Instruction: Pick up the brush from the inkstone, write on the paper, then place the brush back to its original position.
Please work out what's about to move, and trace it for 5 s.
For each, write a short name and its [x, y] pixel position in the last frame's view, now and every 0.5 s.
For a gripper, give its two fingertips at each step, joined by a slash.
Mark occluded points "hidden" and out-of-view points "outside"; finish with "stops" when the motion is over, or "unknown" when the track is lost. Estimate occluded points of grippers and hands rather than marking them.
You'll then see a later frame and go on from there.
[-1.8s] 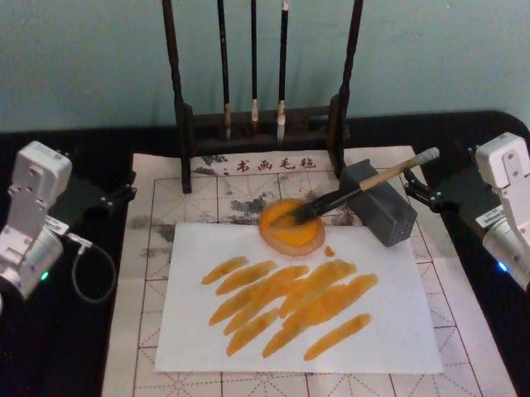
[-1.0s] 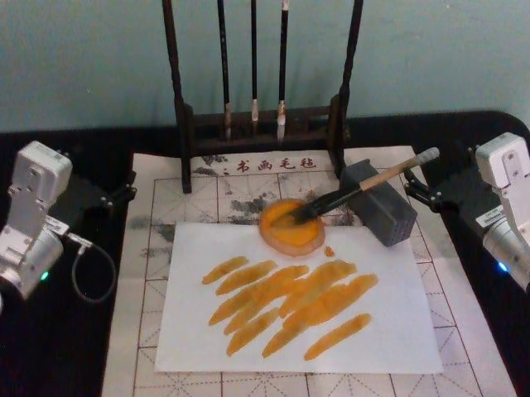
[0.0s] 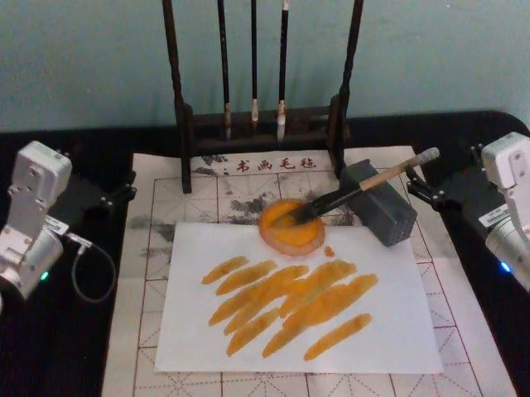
robot's right gripper: [410, 166]/[458, 140] [427, 158]/[478, 139] [429, 161]/[473, 158] [425, 155]/[456, 165] [408, 151]/[432, 166] [397, 149]/[416, 169] [396, 142]/[411, 164] [400, 145]/[414, 168] [400, 145]/[414, 168] [400, 144]/[414, 168] [402, 149]/[410, 163]

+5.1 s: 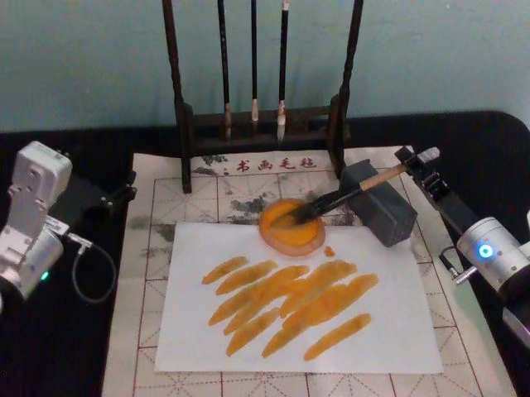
large calligraphy brush: [352, 190] [352, 190] [355, 188] [357, 186] [365, 177] [375, 167] [384, 164] [391, 171] [396, 179] [387, 181] [364, 181]
robot's right gripper: [403, 150]/[410, 162] [406, 155]/[409, 160] [406, 155]/[409, 160] [412, 152]/[414, 157] [420, 141]/[421, 147] [434, 131]/[435, 137] [445, 124]/[446, 130] [451, 131]/[452, 136] [454, 136]/[456, 141] [447, 137]/[449, 141] [421, 135]/[423, 140]

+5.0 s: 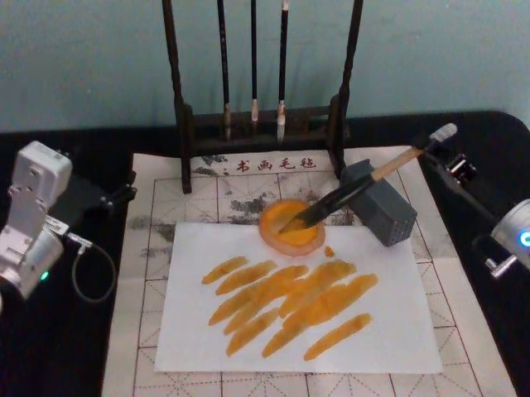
large calligraphy brush: [364, 181] [336, 185] [320, 187] [300, 186] [283, 188] [270, 194] [263, 198] [265, 197] [271, 193] [277, 189] [283, 183]
robot's right gripper: [421, 135]/[423, 140] [389, 134]/[392, 139] [369, 136]/[372, 140] [344, 134]/[347, 137] [323, 132]/[326, 135] [306, 138]/[310, 141] [297, 143]/[301, 145] [300, 141]/[304, 143] [309, 137]/[314, 139] [319, 132]/[324, 134] [328, 123]/[332, 126]

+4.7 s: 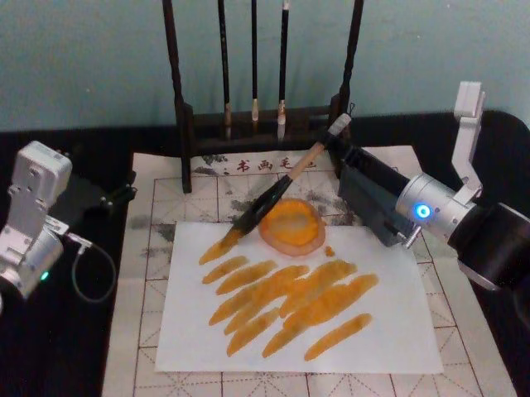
large calligraphy brush: [279, 187] [286, 180] [295, 174] [320, 168] [343, 167] [351, 173] [352, 179] [352, 182] [353, 184] stops
robot's right gripper: [321, 129]/[325, 132] [330, 122]/[334, 125] [337, 122]/[341, 125] [369, 116]/[372, 120] [394, 120]/[397, 124] [400, 129]/[403, 133] [400, 135]/[404, 139] [400, 139]/[404, 143] [402, 144]/[406, 148] [405, 147]/[408, 152] [405, 147]/[408, 152]

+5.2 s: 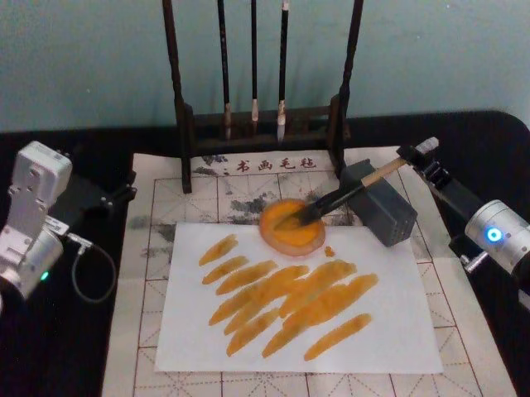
robot's right gripper: [404, 147]/[408, 152] [399, 141]/[410, 155] [397, 138]/[414, 159] [408, 137]/[426, 157] [426, 156]/[459, 164] [428, 186]/[465, 188] stops

